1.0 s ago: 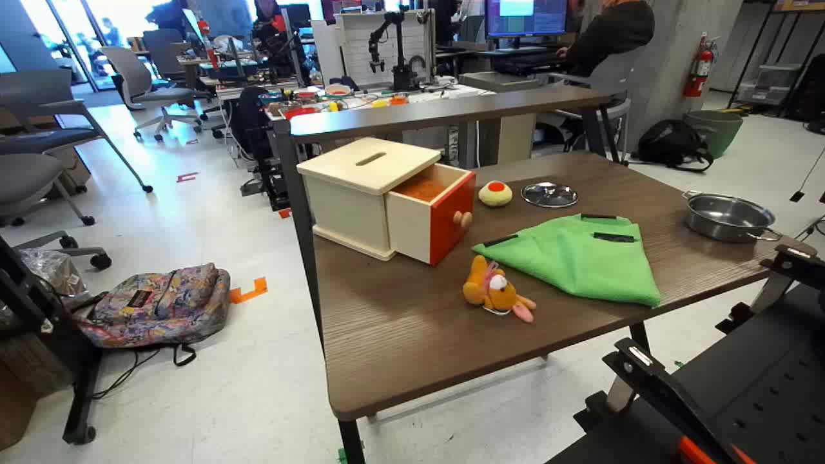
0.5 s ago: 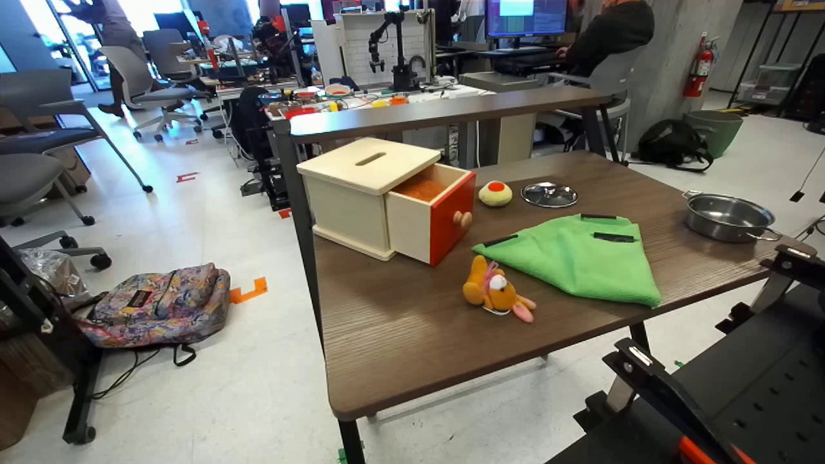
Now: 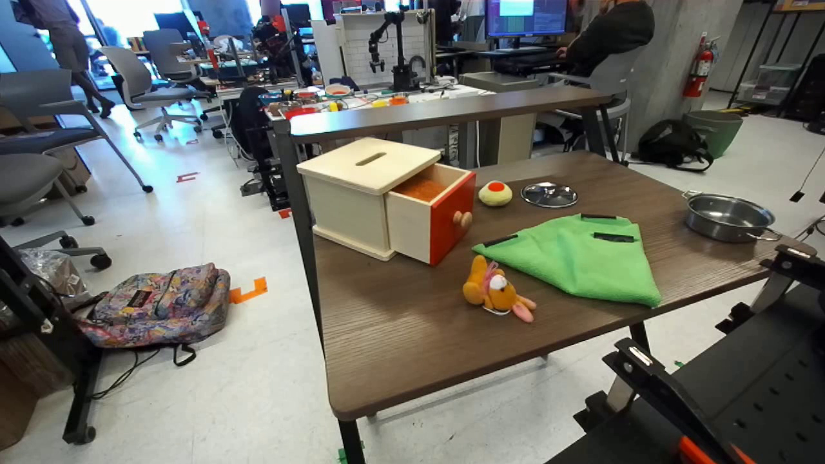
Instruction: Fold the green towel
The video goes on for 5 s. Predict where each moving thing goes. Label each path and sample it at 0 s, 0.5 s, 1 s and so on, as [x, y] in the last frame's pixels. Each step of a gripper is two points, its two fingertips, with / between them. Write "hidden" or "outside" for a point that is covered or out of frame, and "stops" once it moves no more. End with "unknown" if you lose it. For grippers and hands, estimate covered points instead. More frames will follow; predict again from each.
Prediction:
gripper: outside outside [737, 19]/[707, 32] [735, 6]/[707, 19] [691, 70]/[689, 92] [660, 121]/[670, 143] [643, 153]/[654, 173] [605, 181]/[605, 200] [597, 199]/[595, 219] [599, 212]/[597, 227] [593, 213]/[593, 215]

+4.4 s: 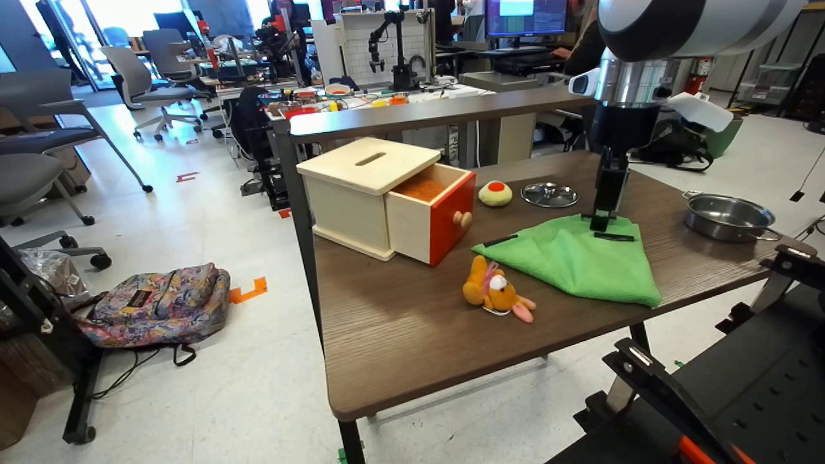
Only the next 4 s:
green towel: [581, 258] [580, 249] [578, 239] [577, 235] [583, 247] [588, 260] stops
gripper: [599, 212]/[598, 229] [594, 213]/[593, 218] [587, 208]/[587, 209] [588, 186]/[588, 187] [595, 201]/[595, 203] [608, 252]/[608, 254] [615, 260]/[618, 274] [612, 237]/[617, 271] [619, 202]/[627, 240]

